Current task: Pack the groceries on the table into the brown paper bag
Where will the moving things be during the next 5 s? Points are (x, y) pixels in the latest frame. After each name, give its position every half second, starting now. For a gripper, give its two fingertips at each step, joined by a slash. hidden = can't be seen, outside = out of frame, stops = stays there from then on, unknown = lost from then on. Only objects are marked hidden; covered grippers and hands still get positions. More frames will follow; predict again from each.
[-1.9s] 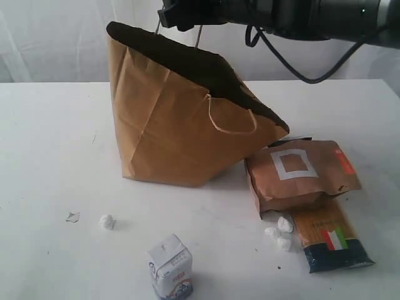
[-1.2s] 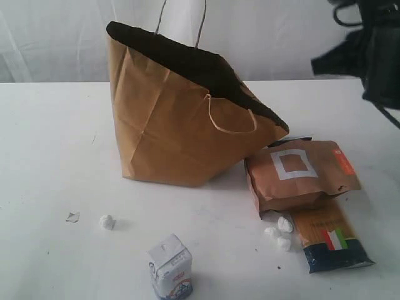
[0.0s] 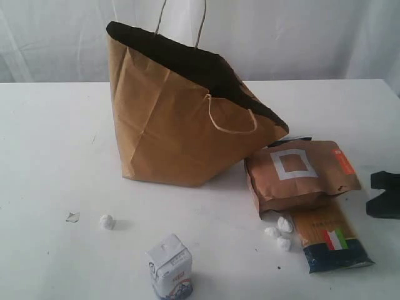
spaghetti packet with Italian flag: (315, 201) (315, 201) (315, 201) (314, 201) (314, 201) (313, 201) (312, 201) (312, 201) (311, 201) (329, 212) (333, 212)
brown pouch with white square: (299, 174) (299, 174) (295, 172) (291, 169) (286, 167) (281, 163) (278, 161) (276, 160) (273, 159) (276, 167) (279, 170)
robot's right gripper: (362, 209)/(364, 209) (314, 211)/(332, 209) (308, 203)/(326, 202) (291, 195)/(323, 187) (289, 213)/(323, 197) (292, 196)/(332, 184) (281, 204)/(319, 189) (285, 203)/(323, 190) (296, 201)/(315, 195) (346, 200)/(347, 200) (353, 197)/(359, 195)

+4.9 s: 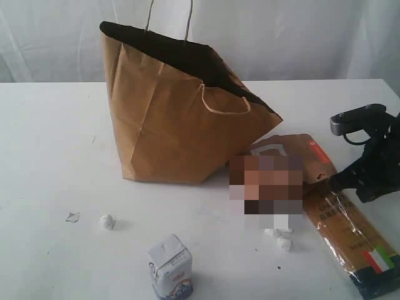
spaghetti packet with Italian flag: (333, 212) (333, 212) (328, 216) (322, 220) (320, 220) (332, 221) (377, 224) (390, 218) (385, 195) (383, 142) (386, 80)
robot's right gripper: (361, 198)/(362, 197) (311, 205)/(361, 195) (298, 217)/(345, 204) (306, 220)/(336, 208) (300, 227)/(332, 213) (317, 228)/(342, 218) (387, 232)/outside (384, 214)/(395, 212) (384, 192)/(394, 192) (385, 131)/(392, 133) (397, 66)/outside

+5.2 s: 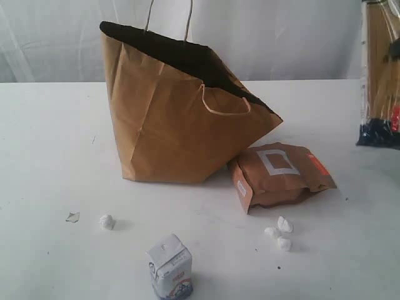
spaghetti packet with Italian flag: (388, 55) hidden hidden hidden (159, 1) (154, 3) (148, 6) (144, 16) (146, 61) (147, 76) (146, 75)
large brown paper bag: (180, 107) (180, 107) (180, 107) (180, 107) (180, 107) (180, 107) (180, 107) (180, 106) (178, 103) (174, 100) (175, 102)
robot's right gripper: (390, 39)/(397, 43) outside outside outside outside outside outside outside (131, 17)/(138, 13) (131, 34)/(142, 27) (119, 38)/(153, 17)

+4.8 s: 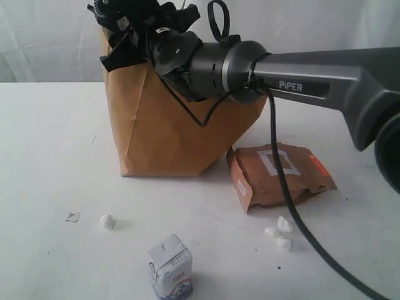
robot's right gripper: (120, 37)/(153, 17) (118, 32)/(153, 11) (112, 7)/outside outside outside outside (307, 168)/(307, 168) (302, 222)/(332, 213) (294, 159)/(327, 146) (308, 206)/(347, 222) (311, 192)/(347, 213)

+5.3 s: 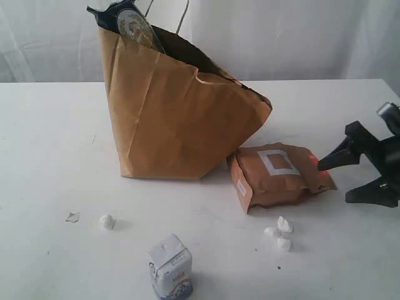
brown pouch with white square: (280, 174) (280, 174) (275, 173) (274, 165) (308, 138) (311, 137) (314, 137) (312, 136) (306, 133) (301, 127) (298, 128)
robot's right gripper: (319, 168)/(344, 198) (311, 165)/(329, 195) (287, 163)/(305, 188) (290, 178)/(291, 179) (313, 140)/(314, 140) (305, 147)/(333, 151) (310, 145)/(344, 148) (297, 143)/(333, 134) (300, 152)/(336, 144) (309, 151)/(329, 148) (299, 153)/(316, 151)

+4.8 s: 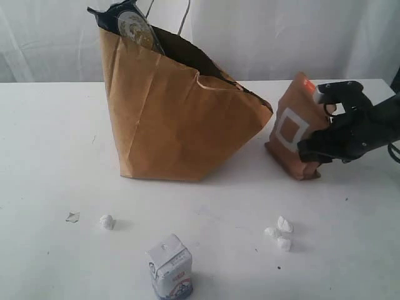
brown pouch with white square: (299, 128) (296, 128) (291, 136) (288, 130) (286, 121) (321, 109) hidden hidden (205, 11) (198, 15) (199, 22)
robot's right gripper: (300, 157)/(319, 155) (305, 153)/(321, 149) (294, 170)/(323, 165) (277, 150)/(309, 142) (275, 144)/(295, 140) (308, 134)/(331, 133) (367, 51)/(395, 54) outside outside/(230, 6) (199, 25)/(221, 25) (191, 38)/(212, 39)

